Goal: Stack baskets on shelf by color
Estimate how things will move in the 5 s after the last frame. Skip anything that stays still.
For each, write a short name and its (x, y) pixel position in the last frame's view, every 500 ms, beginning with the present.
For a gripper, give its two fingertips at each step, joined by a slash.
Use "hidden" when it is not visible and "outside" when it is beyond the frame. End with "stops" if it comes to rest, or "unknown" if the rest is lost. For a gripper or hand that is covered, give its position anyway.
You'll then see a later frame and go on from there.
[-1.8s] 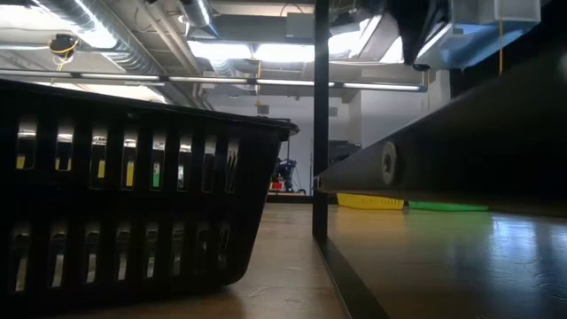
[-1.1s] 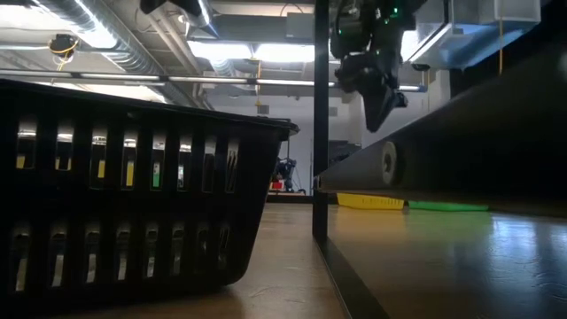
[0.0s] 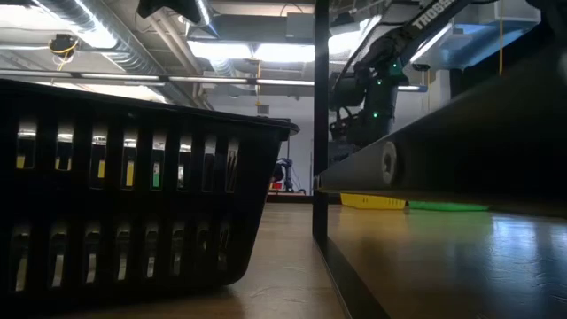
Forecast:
yellow plastic basket: (373, 191) (373, 176) (369, 135) (392, 89) (435, 67) (466, 56) (487, 41) (483, 44) (483, 54) (483, 62) (483, 62)
robot's left gripper: (200, 19)/(200, 19) (200, 19)/(200, 19) (200, 19)/(200, 19) (200, 19)/(200, 19) (201, 4)/(201, 4) stops
robot's right gripper: (364, 187)/(366, 188) (359, 177)/(359, 177) (339, 117)/(339, 117) (362, 54)/(362, 54) (399, 9)/(399, 9) outside outside outside outside outside outside

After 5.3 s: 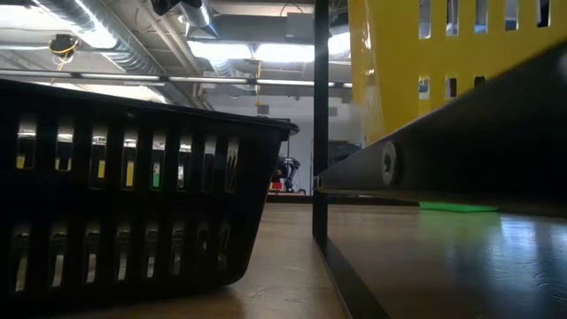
robot's right gripper: outside (380, 37)/(381, 39) (384, 56)/(385, 56) (375, 56)/(375, 58) (405, 107)/(409, 109) (429, 153)/(434, 154) (436, 166)/(441, 167) (437, 172)/(442, 172) (442, 188)/(447, 188) (440, 192)/(441, 192) (423, 168)/(423, 168)

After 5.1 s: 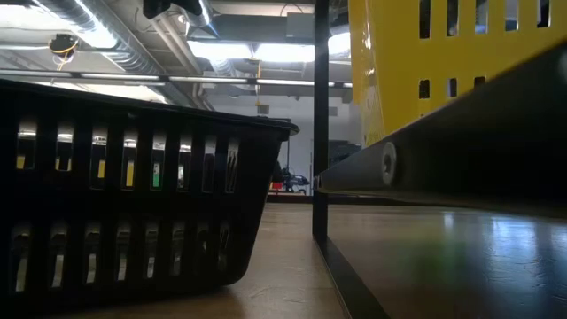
green plastic basket: hidden (450, 106) (470, 58) hidden hidden hidden hidden hidden hidden hidden hidden
robot's left gripper: (201, 11)/(201, 11) (201, 11)/(201, 11) (201, 12)/(201, 12) (201, 4)/(201, 4) (201, 6)/(201, 6) (201, 13)/(201, 13) (201, 13)/(201, 13) (201, 13)/(201, 13) (201, 13)/(201, 13) (201, 15)/(201, 15) (198, 27)/(198, 27)
robot's right gripper: (417, 156)/(417, 156) (417, 83)/(417, 83) (485, 20)/(485, 20) outside outside outside outside outside outside outside (471, 34)/(471, 34)

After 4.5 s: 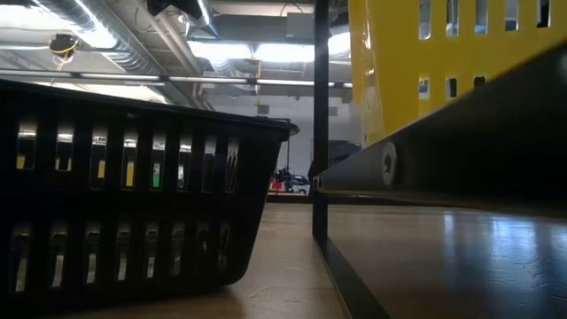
robot's left gripper: (201, 15)/(201, 15) (198, 27)/(198, 27) (204, 67)/(204, 67) (210, 107)/(212, 106) (217, 114)/(219, 114) (217, 114)/(220, 114) (220, 128)/(220, 128) (223, 156)/(221, 156) (223, 171)/(220, 172) (223, 173)/(221, 173) (223, 190)/(222, 190)
robot's right gripper: outside (471, 34)/(471, 34) (407, 35)/(407, 35) (394, 35)/(394, 35) (394, 36)/(394, 36) (394, 36)/(394, 36) (384, 29)/(384, 29) (370, 20)/(370, 20) stops

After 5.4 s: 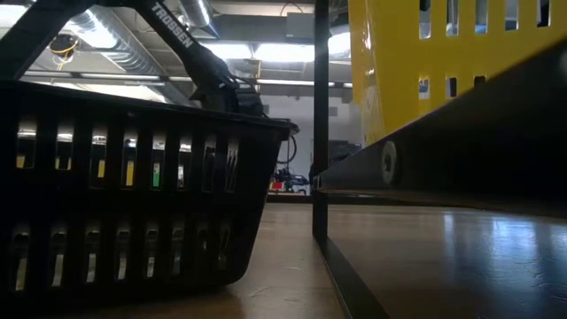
black plastic basket: hidden hidden (259, 171) (279, 170) (308, 164) (314, 162) (310, 164) (307, 166) (307, 181) (303, 193) (303, 193)
robot's left gripper: (226, 190)/(225, 190) (220, 192)/(220, 192) (230, 173)/(230, 173) (250, 170)/(250, 170) (276, 169)/(276, 169) (277, 168)/(277, 168) (279, 168)/(279, 168) (281, 167)/(277, 168) (271, 169)/(267, 170) (268, 161)/(264, 160) (271, 124)/(269, 123)

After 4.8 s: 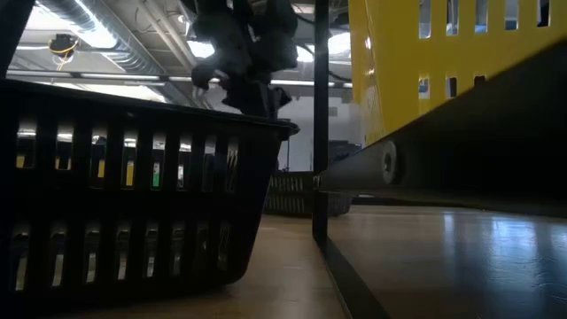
black plastic basket: (303, 193) (303, 193) (303, 193) (303, 193) (303, 193) (301, 191) (298, 190) (296, 192) (294, 193) stops
robot's left gripper: (271, 136)/(268, 135) (264, 106)/(263, 105) (252, 74)/(252, 73) (243, 53)/(243, 51) (237, 49)/(237, 47) stops
robot's right gripper: (364, 12)/(364, 12) (370, 3)/(370, 3) (358, 35)/(358, 35) (341, 93)/(336, 95) (344, 153)/(336, 154) (341, 178)/(333, 178) (325, 170)/(319, 169) (324, 169)/(317, 169) (329, 180)/(323, 179) (327, 196)/(320, 195) (318, 187)/(318, 187)

